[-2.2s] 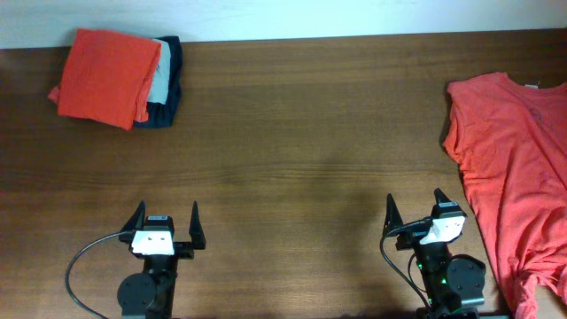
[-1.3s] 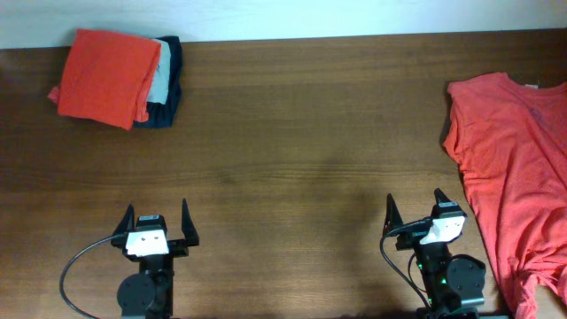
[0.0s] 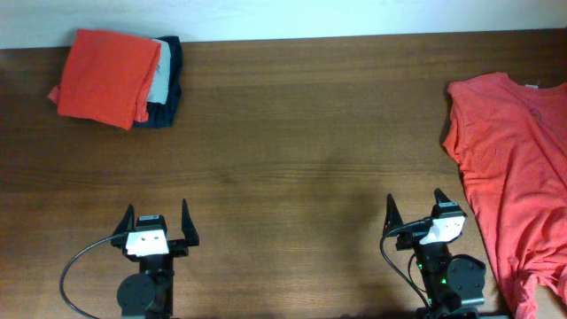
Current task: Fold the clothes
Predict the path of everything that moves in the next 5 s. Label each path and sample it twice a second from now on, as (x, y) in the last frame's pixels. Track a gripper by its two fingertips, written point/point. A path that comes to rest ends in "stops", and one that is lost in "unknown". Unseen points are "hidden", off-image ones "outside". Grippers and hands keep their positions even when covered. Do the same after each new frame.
robot's right gripper: (391, 195)/(435, 190) (391, 195)/(435, 190) (391, 195)/(435, 190) (391, 195)/(435, 190) (395, 194)/(441, 191) (423, 150)/(478, 149) (456, 52)/(512, 59) (459, 82)/(489, 85) (458, 99)/(475, 100) (454, 99)/(472, 101) (448, 106)/(463, 108)

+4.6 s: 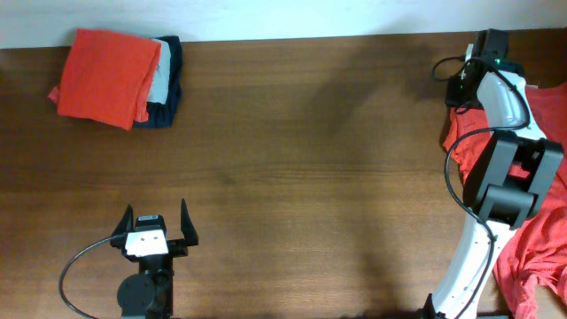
robot's left gripper: (130, 208)/(179, 201) (130, 208)/(179, 201) (130, 208)/(179, 201) (130, 208)/(179, 201) (130, 208)/(179, 201) (130, 208)/(179, 201) (130, 208)/(179, 201) (142, 190)/(192, 192) (266, 77)/(301, 102) (344, 107)/(369, 138) (254, 108)/(288, 120)
robot's right gripper: (453, 99)/(472, 100) (452, 106)/(460, 107) (459, 106)/(461, 106) (496, 119)/(496, 119) (506, 125)/(524, 133) (534, 132)/(563, 152) (524, 134)/(561, 160) (524, 133)/(561, 160) (524, 133)/(561, 159) (524, 133)/(561, 159) (529, 99)/(562, 126)

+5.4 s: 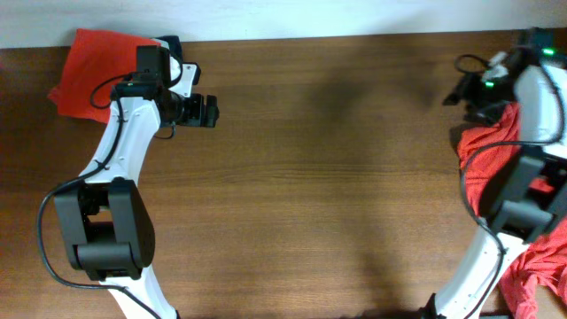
red t-shirt: (527, 182) (527, 182) (527, 182) (525, 182) (500, 180) (460, 176) (421, 172) (405, 171) stops
robot's left gripper: (179, 113)/(217, 115) (177, 113)/(215, 115) (177, 113)/(215, 115) (177, 113)/(215, 115) (177, 113)/(215, 115) (177, 113)/(215, 115) (177, 113)/(215, 115) (204, 115)/(231, 115) (251, 143)/(269, 146) (263, 149)/(279, 153) (261, 153)/(262, 153)
robot's right gripper: (444, 103)/(463, 117) (448, 115)/(469, 126) (455, 132)/(468, 139) (461, 137)/(461, 137) (360, 132)/(360, 132) (259, 184)/(270, 175) (339, 91)/(381, 86) (446, 86)/(490, 97) (467, 89)/(511, 104) stops

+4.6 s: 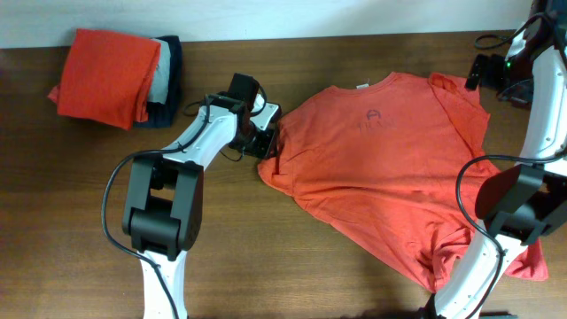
red t-shirt: (405, 171) (400, 171) (389, 172) (376, 173) (376, 173) (376, 173) (376, 173) (376, 173) (375, 173) stops
robot's left gripper: (264, 150)/(275, 153) (257, 155)/(257, 155) (227, 167)/(227, 167) (207, 133)/(230, 139) (231, 115)/(231, 115) (245, 135)/(245, 135) (231, 131)/(231, 131) (237, 131)/(237, 131) (236, 135)/(236, 135) (202, 151)/(202, 151) (198, 159)/(198, 159)

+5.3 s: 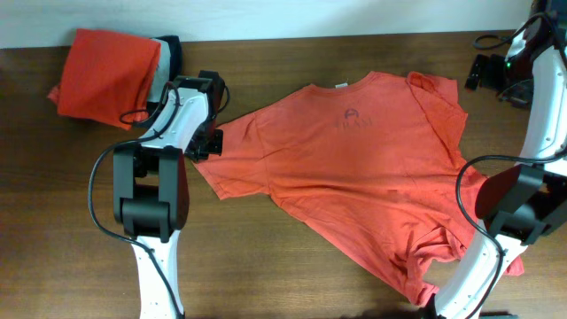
red t-shirt: (369, 173) (369, 173) (369, 173) (369, 173) (369, 173) (367, 172) (345, 169) (321, 167) (306, 167) (301, 167) (300, 167)
robot's left gripper: (197, 161)/(197, 161) (230, 95)/(252, 97) (265, 97)/(285, 102) (261, 108)/(274, 113) (255, 110)/(269, 115) (251, 108)/(262, 113) (248, 117)/(249, 117) (193, 135)/(194, 135) (182, 152)/(183, 151) (174, 156)/(179, 156) (189, 94)/(229, 98)

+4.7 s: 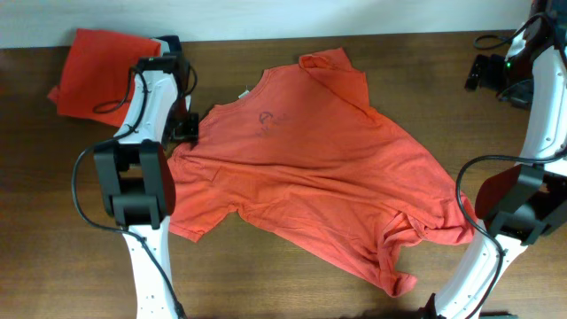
red t-shirt: (300, 167) (300, 167) (300, 167) (300, 167) (292, 168) (282, 169) stops
robot's left gripper: (167, 146)/(195, 146) (214, 80)/(248, 86) (225, 105)/(252, 111) (218, 108)/(243, 114) (212, 123)/(218, 124) (177, 132)/(195, 131) (178, 56)/(221, 57) stops
robot's right gripper: (467, 89)/(511, 104) (467, 89)/(511, 104) (467, 89)/(511, 104) (467, 89)/(511, 104) (467, 89)/(511, 104) (467, 89)/(511, 104) (470, 78)/(513, 93) (458, 107)/(492, 121) (475, 152)/(518, 176) (455, 191)/(486, 215) (451, 186)/(483, 210)

